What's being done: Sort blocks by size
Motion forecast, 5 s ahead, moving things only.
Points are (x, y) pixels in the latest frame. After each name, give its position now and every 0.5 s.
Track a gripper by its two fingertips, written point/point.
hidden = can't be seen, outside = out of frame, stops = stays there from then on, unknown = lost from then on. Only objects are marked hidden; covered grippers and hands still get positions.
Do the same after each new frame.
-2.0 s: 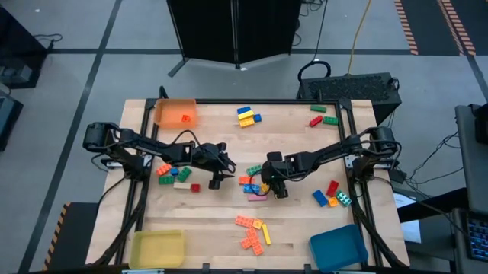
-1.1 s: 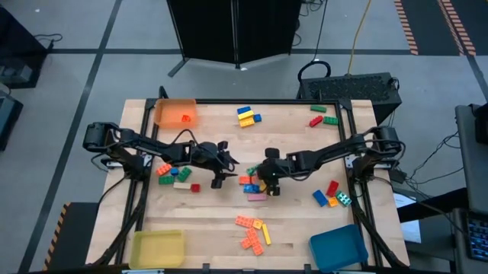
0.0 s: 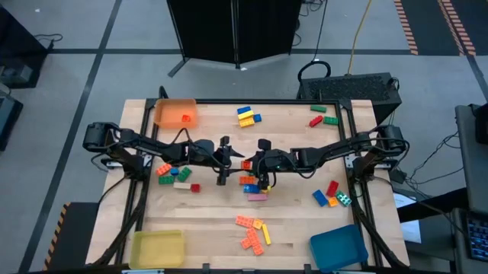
small orange square brick: (246, 164) (246, 164) (246, 161) (239, 142) (227, 125) (214, 115) hidden hidden hidden hidden hidden
robot's left gripper: (245, 157)/(244, 170) (245, 160)/(244, 168) (245, 157)/(245, 165) (242, 143)/(242, 151) (224, 120)/(227, 126) (202, 107)/(206, 112) (183, 106)/(189, 109) (181, 107)/(187, 110) (184, 109)/(190, 112) stops
robot's right gripper: (244, 169)/(245, 161) (244, 168)/(245, 161) (244, 167)/(246, 157) (250, 168)/(252, 156) stops

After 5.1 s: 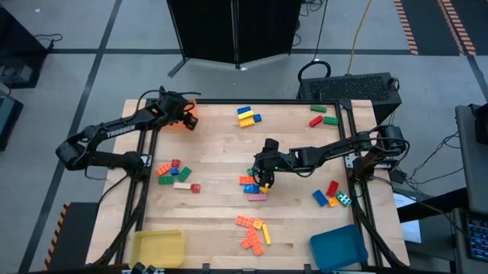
robot's left gripper: (182, 108)/(191, 114) (195, 109)/(203, 117) (213, 121)/(218, 131) (224, 137)/(226, 149) (220, 153)/(221, 165) (221, 158)/(221, 171) (225, 164)/(223, 178) (225, 166)/(224, 179) (223, 171)/(222, 185) (223, 168)/(222, 182) (224, 159)/(225, 172)
robot's right gripper: (251, 168)/(254, 157) (248, 166)/(252, 155) (268, 163)/(272, 152) (272, 174)/(276, 163) (256, 179)/(259, 167) (253, 182)/(256, 170) (256, 200)/(255, 188) (252, 190)/(254, 178) (260, 177)/(261, 166) (260, 174)/(260, 163) (259, 174)/(258, 163)

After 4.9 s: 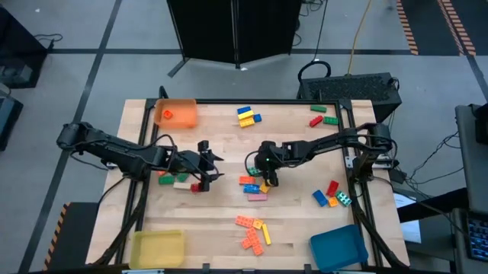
light blue rectangular brick: (252, 189) (252, 189) (252, 189) (252, 189) (252, 189) (251, 188) (253, 185) (262, 183) (274, 186) (284, 186) (300, 206)
long pink brick: (257, 197) (257, 197) (257, 197) (257, 198) (258, 204) (258, 209) stops
robot's left gripper: (224, 160)/(225, 173) (224, 157)/(225, 170) (215, 155)/(215, 168) (215, 156)/(217, 168) (216, 157)/(217, 169) (217, 156)/(218, 169) (218, 156)/(219, 168) (224, 157)/(224, 170) (231, 158)/(231, 172) (239, 162)/(238, 176) (239, 161)/(238, 174)
robot's right gripper: (259, 174)/(258, 163) (257, 174)/(257, 163) (253, 182)/(253, 171) (253, 191)/(254, 179) (255, 193)/(256, 183) (255, 191)/(256, 185) (255, 189)/(255, 182) (268, 187)/(268, 180) (280, 190)/(280, 183) (290, 191)/(291, 184) (310, 218)/(312, 211)

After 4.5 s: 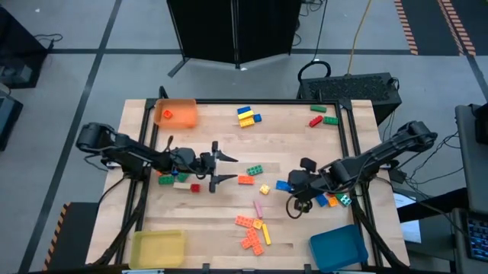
light blue rectangular brick: (284, 186) (300, 206) (317, 225) (328, 239) (332, 243) (332, 245) stops
robot's left gripper: (239, 162)/(238, 176) (239, 161)/(238, 174) (239, 158)/(239, 172) (239, 158)/(239, 172) (239, 158)/(239, 172) (239, 161)/(238, 175) (239, 161)/(238, 175) (239, 158)/(239, 172) (238, 152)/(239, 165) (236, 145)/(238, 158) (236, 150)/(237, 163)
robot's right gripper: (290, 191)/(291, 184) (310, 218)/(312, 211) (325, 232)/(327, 226) (337, 249)/(340, 243) (339, 251)/(343, 246) (338, 252)/(344, 246) (339, 253)/(345, 246) (334, 234)/(340, 227) (323, 197)/(329, 191) (316, 186)/(323, 181) (315, 192)/(324, 183)

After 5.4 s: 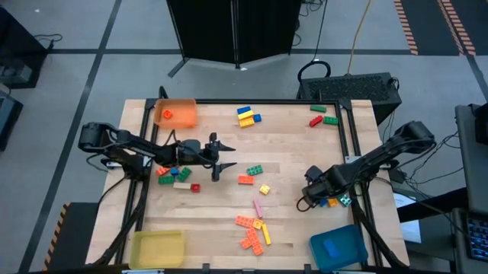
dark blue rectangular brick: (320, 198) (320, 198) hidden hidden hidden hidden (311, 196) (313, 206) (319, 220) (328, 233) (337, 240)
robot's right gripper: (313, 194)/(322, 185) (314, 198)/(323, 188) (316, 198)/(323, 191) (317, 198)/(322, 192) (316, 198)/(321, 192) (311, 198)/(315, 192) (308, 197)/(311, 191) (310, 206)/(314, 200) (316, 221)/(319, 216) (326, 235)/(329, 230) (333, 241)/(339, 236)

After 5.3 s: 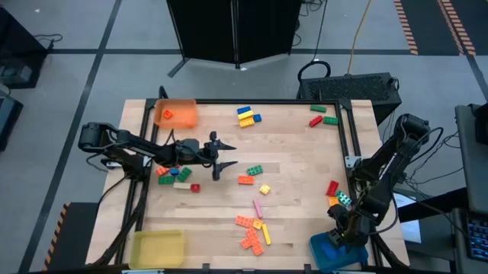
robot's left gripper: (237, 149)/(238, 162) (237, 153)/(238, 166) (237, 153)/(238, 166) (236, 152)/(238, 165) (236, 152)/(238, 165) (236, 153)/(237, 165) (235, 153)/(236, 166) (234, 154)/(235, 166) (234, 154)/(235, 166) (228, 162)/(229, 174) (214, 160)/(217, 171)
robot's right gripper: (336, 244)/(343, 239) (334, 247)/(341, 241) (324, 215)/(331, 207) (318, 195)/(325, 187) (317, 179)/(325, 172) (298, 173)/(305, 165) (280, 175)/(285, 166) (266, 176)/(269, 167) (260, 166)/(264, 157) (259, 160)/(263, 151) (256, 154)/(261, 145)

